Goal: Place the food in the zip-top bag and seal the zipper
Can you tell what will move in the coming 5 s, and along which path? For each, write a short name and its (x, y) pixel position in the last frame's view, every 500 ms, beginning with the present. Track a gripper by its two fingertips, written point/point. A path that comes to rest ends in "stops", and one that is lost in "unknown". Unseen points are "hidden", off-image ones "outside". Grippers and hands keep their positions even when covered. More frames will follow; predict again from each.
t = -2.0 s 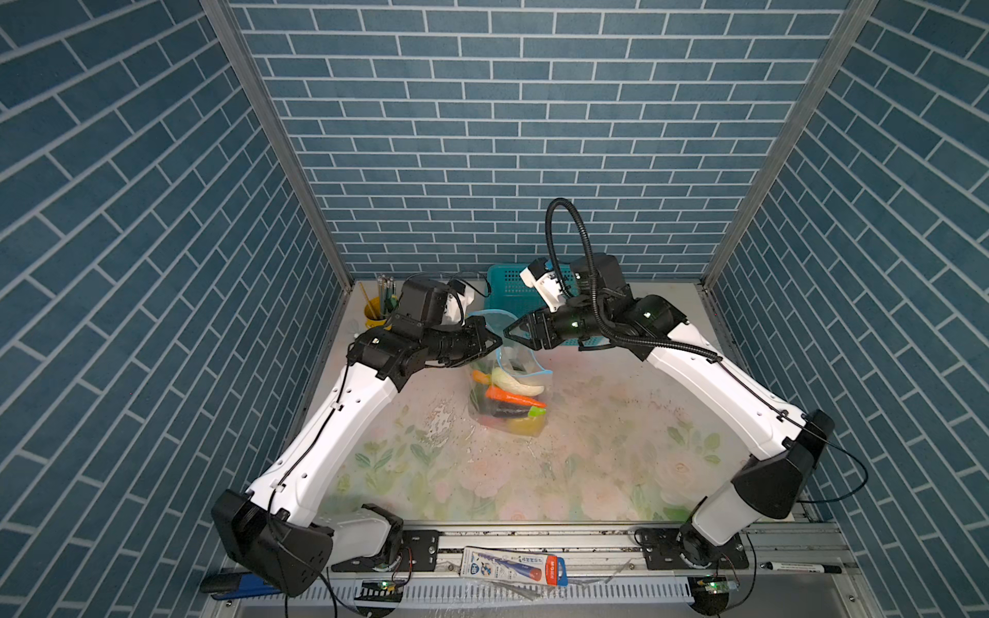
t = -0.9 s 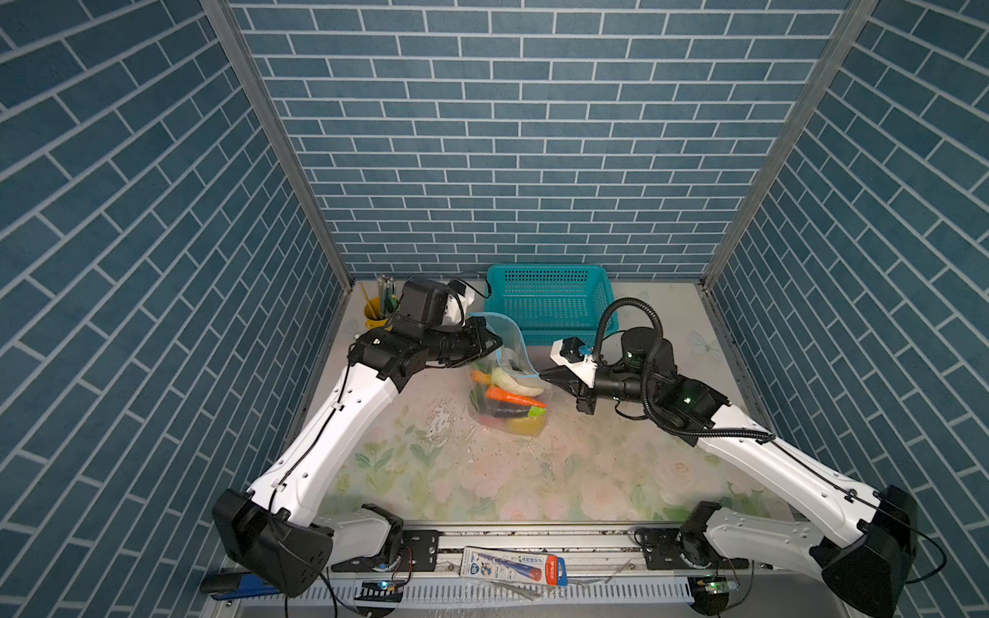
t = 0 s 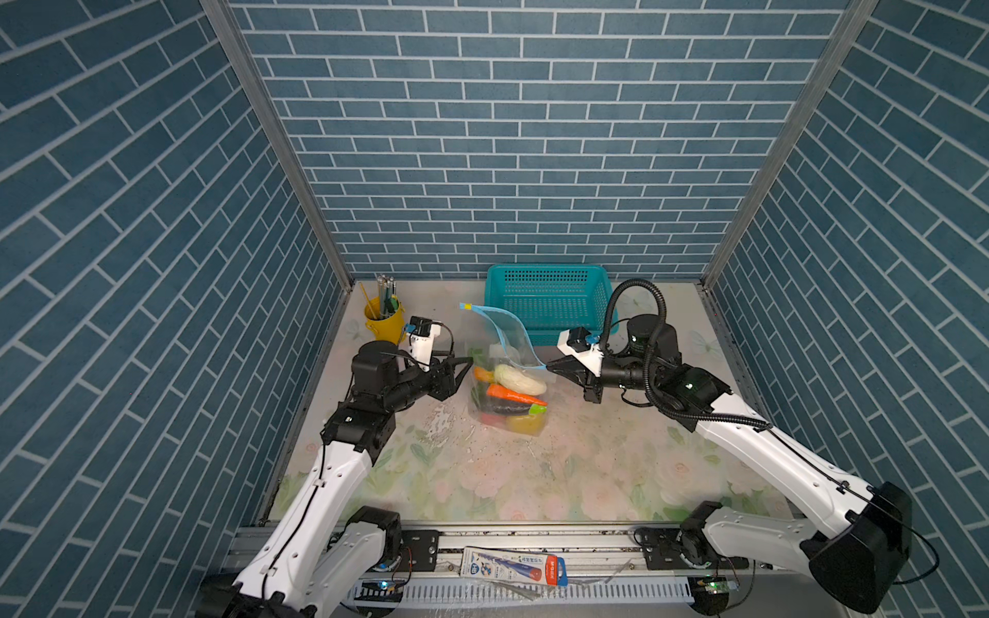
clear zip-top bag of vegetables: (507, 374) (507, 375) (507, 375) (507, 376) (505, 375) (506, 378) (510, 384) (514, 388) stops
robot's left gripper: (455, 354)/(472, 360) (453, 331)/(467, 342) (459, 310)/(469, 325) (465, 318)/(468, 323) (465, 319)/(465, 319) (458, 335)/(458, 335) (465, 347)/(465, 347) (475, 352)/(475, 352) stops
robot's right gripper: (549, 366)/(549, 365) (549, 369)/(549, 368) (551, 372)/(551, 371) (552, 372)/(552, 371) (554, 370)/(554, 369) (568, 356)/(568, 355) (573, 360)/(577, 344) (526, 372)/(526, 334) (494, 356)/(493, 337) (495, 350)/(495, 350) (496, 352)/(496, 351)

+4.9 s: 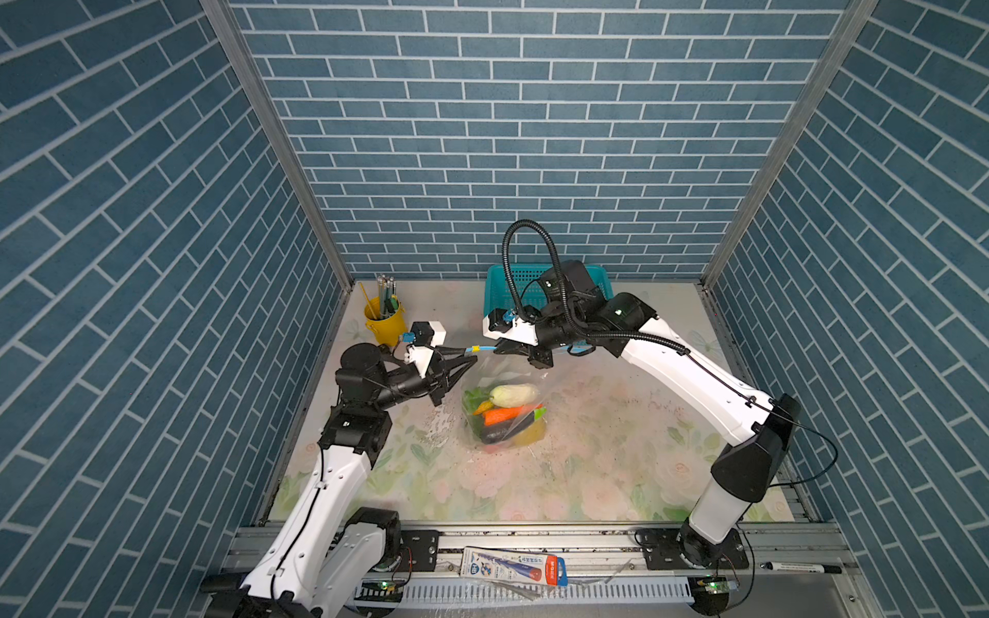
robot's right gripper: (496, 352)/(496, 351) (496, 352)/(496, 351) (496, 353)/(496, 352) (497, 354)/(497, 353) (491, 365)/(489, 349) (476, 358)/(473, 343) (475, 354)/(475, 350) (476, 351)/(476, 348) (483, 347)/(482, 344) (490, 347)/(490, 344) (491, 349)/(491, 346)

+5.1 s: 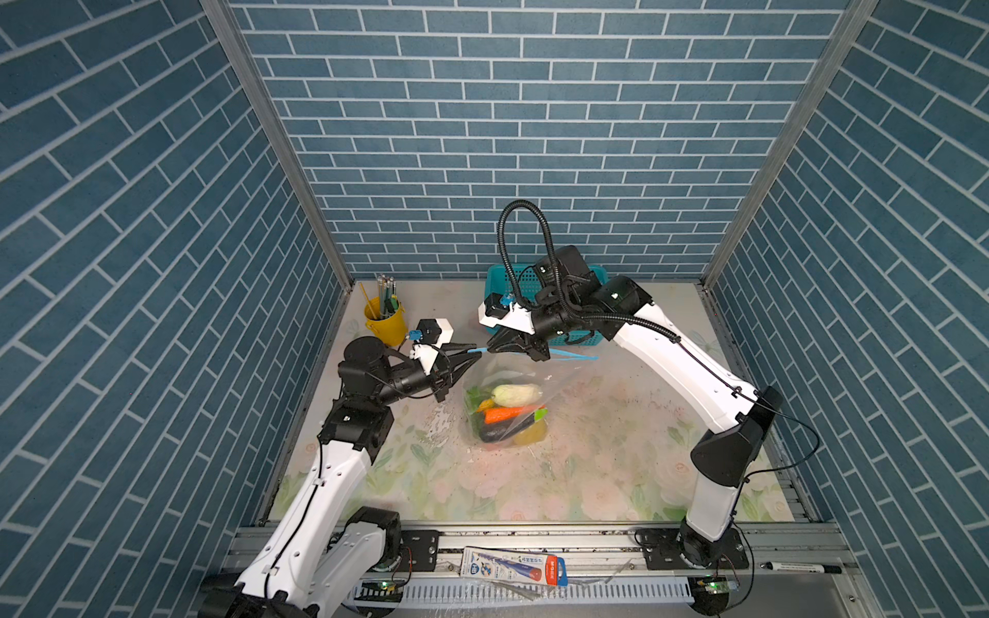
robot's left gripper: (476, 348)/(481, 355) (481, 352)/(481, 352) (481, 352)/(481, 352) (481, 352)/(481, 352) (478, 352)/(478, 352) (472, 348)/(472, 348) (465, 344)/(465, 345) (458, 339)/(458, 339) (451, 333)/(451, 333) (447, 330)/(447, 330) (441, 328)/(441, 329)
robot's right gripper: (491, 349)/(491, 346) (491, 349)/(490, 347) (492, 355)/(491, 345) (493, 352)/(492, 349) (492, 352)/(492, 349) (493, 349)/(493, 346) (496, 347)/(496, 344) (499, 345)/(499, 342) (503, 342)/(503, 339) (509, 339)/(509, 336) (515, 338)/(515, 335)

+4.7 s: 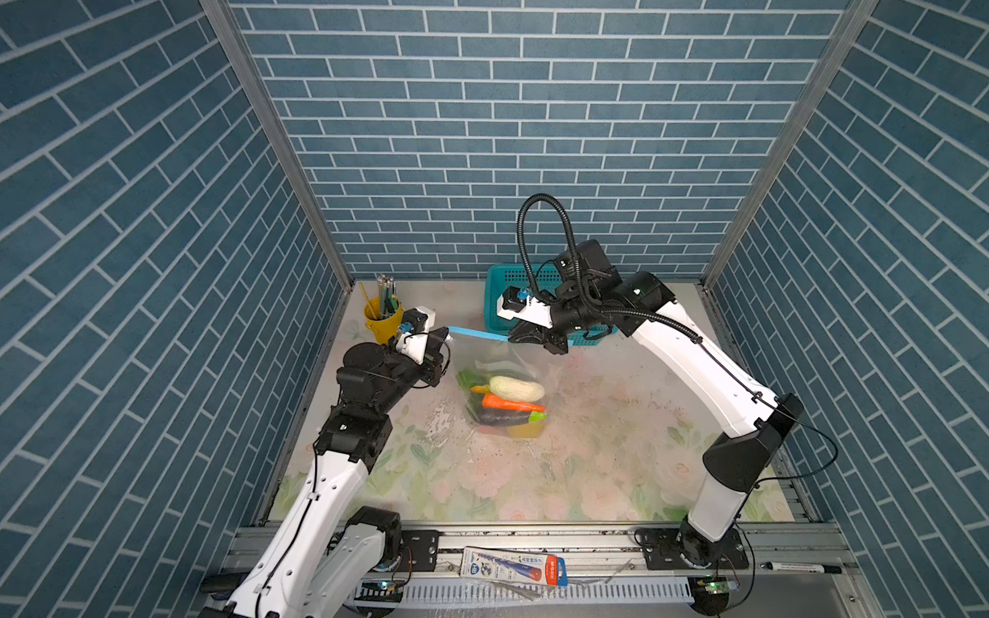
clear zip-top bag of vegetables: (505, 380) (502, 379) (500, 378) (498, 378) (496, 378) (494, 377) (493, 378) (492, 379) (491, 381) (490, 388) (485, 420)
robot's left gripper: (445, 329)/(445, 329) (439, 328)/(439, 328) (435, 328)/(435, 328) (432, 327)/(432, 327) (429, 329)/(430, 329) (427, 329)/(428, 329) (427, 330)/(427, 330) (437, 330)/(437, 330) (449, 333)/(449, 333) (451, 345)/(452, 345) (423, 333)/(454, 356)
robot's right gripper: (512, 339)/(512, 335) (518, 339)/(518, 335) (523, 338)/(523, 335) (530, 338)/(530, 335) (537, 338)/(537, 335) (542, 337)/(543, 334) (543, 337)/(543, 334) (550, 343)/(550, 340) (524, 361)/(527, 332) (493, 344)/(494, 329) (475, 401)/(475, 401)

